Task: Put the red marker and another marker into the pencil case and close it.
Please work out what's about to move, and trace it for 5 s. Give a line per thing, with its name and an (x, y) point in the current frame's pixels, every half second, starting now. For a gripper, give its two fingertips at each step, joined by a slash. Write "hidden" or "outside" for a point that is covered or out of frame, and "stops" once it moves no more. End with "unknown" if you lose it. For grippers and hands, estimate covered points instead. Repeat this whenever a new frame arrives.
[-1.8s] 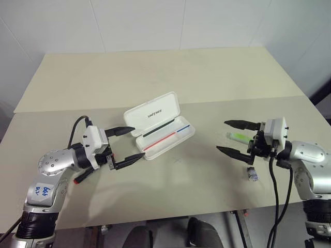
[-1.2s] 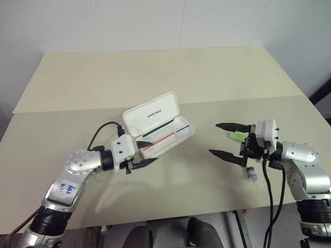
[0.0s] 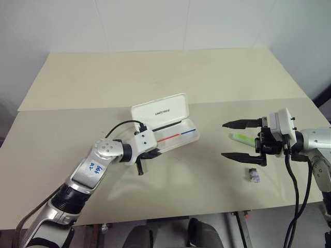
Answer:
white pencil case: (164, 125) (167, 132) (169, 139) (171, 142) (171, 142) (171, 142) (169, 142) stops
black marker with red cap: hidden hidden hidden hidden (95, 168) hidden hidden (90, 172) (93, 174) (112, 155) (148, 140)
small dark eraser in purple sleeve: (254, 175) (253, 175) (252, 174) (252, 174) (252, 174) (252, 174) (250, 173) stops
left gripper: (159, 150)/(161, 153) (158, 157)/(159, 161) (156, 165)/(158, 169) (158, 168)/(159, 173) (164, 161)/(167, 185) (150, 144)/(159, 169) (108, 151)/(121, 173) (69, 163)/(84, 182) (84, 172)/(91, 182) (106, 157)/(110, 163) (141, 140)/(144, 148)
right gripper: (222, 126)/(221, 153) (220, 128)/(218, 156) (217, 131)/(215, 159) (215, 131)/(212, 160) (207, 130)/(206, 158) (201, 131)/(201, 158) (195, 130)/(198, 157) (190, 129)/(195, 157) (192, 130)/(197, 158) (194, 132)/(199, 160) (199, 133)/(202, 161)

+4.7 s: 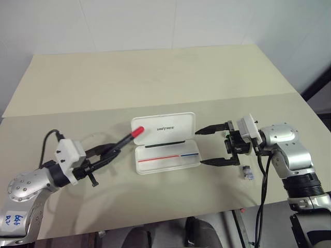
black marker with red cap: (123, 143) (155, 142) (172, 147) (175, 145) (175, 145) (172, 146) stops
green highlighter: hidden (245, 139) (245, 139) (245, 139) (244, 139) (239, 137) (228, 135) (217, 133) (194, 144) (163, 160) (157, 161)
left gripper: (117, 144)/(121, 151) (148, 140)/(152, 149) (167, 140)/(170, 152) (174, 135)/(180, 160) (168, 127)/(173, 156) (150, 126)/(155, 156) (142, 130)/(149, 159) (134, 134)/(142, 162) (125, 140)/(133, 167) (114, 147)/(123, 174) (116, 147)/(125, 174)
right gripper: (194, 133)/(200, 162) (202, 133)/(203, 161) (209, 133)/(204, 161) (218, 131)/(212, 159) (247, 129)/(239, 148) (244, 134)/(236, 150) (233, 132)/(227, 145) (221, 130)/(218, 140) (197, 140)/(196, 151) (165, 154)/(167, 166) (157, 148)/(159, 164)

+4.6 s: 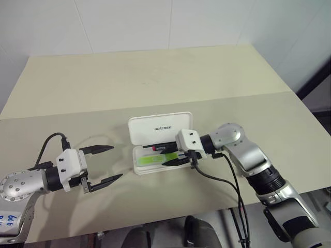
small dark eraser in purple sleeve: hidden hidden hidden (245, 171) hidden (245, 171) (245, 171) (240, 166) (227, 158) (200, 150) (187, 159)
left gripper: (114, 147)/(123, 174) (117, 147)/(125, 175) (119, 148)/(127, 175) (136, 150)/(144, 178) (152, 155)/(159, 183) (156, 151)/(163, 181) (154, 147)/(161, 176) (153, 145)/(159, 174) (150, 146)/(156, 175) (139, 148)/(146, 176) (134, 150)/(142, 177)
right gripper: (160, 153)/(161, 165) (156, 146)/(158, 164) (152, 140)/(155, 164) (184, 136)/(183, 162) (236, 141)/(222, 161) (255, 165)/(234, 175) (251, 171)/(231, 174) (242, 165)/(228, 167) (228, 155)/(222, 159) (198, 147)/(197, 155) (185, 155)/(185, 163)

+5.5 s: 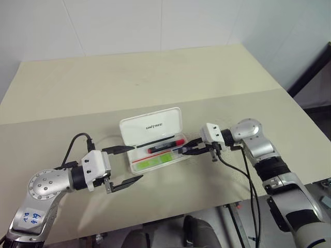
white pencil case: (155, 141) (155, 141) (155, 141) (156, 141) (158, 141) (160, 141) (160, 141) (160, 141) (162, 145) (164, 151) (165, 154)
left gripper: (135, 148)/(143, 175) (136, 146)/(144, 174) (134, 148)/(143, 175) (133, 147)/(142, 173) (129, 142)/(138, 166) (120, 135)/(125, 150) (118, 131)/(119, 133) (128, 120)/(130, 122) (139, 122)/(140, 125) (154, 139)/(155, 142) (164, 150)/(165, 152)
right gripper: (183, 147)/(182, 154) (183, 144)/(183, 152) (182, 147)/(182, 154) (176, 138)/(181, 154) (186, 131)/(193, 155) (211, 127)/(213, 152) (214, 120)/(213, 144) (205, 116)/(204, 140) (203, 120)/(204, 143) (213, 121)/(212, 141) (214, 118)/(212, 139)

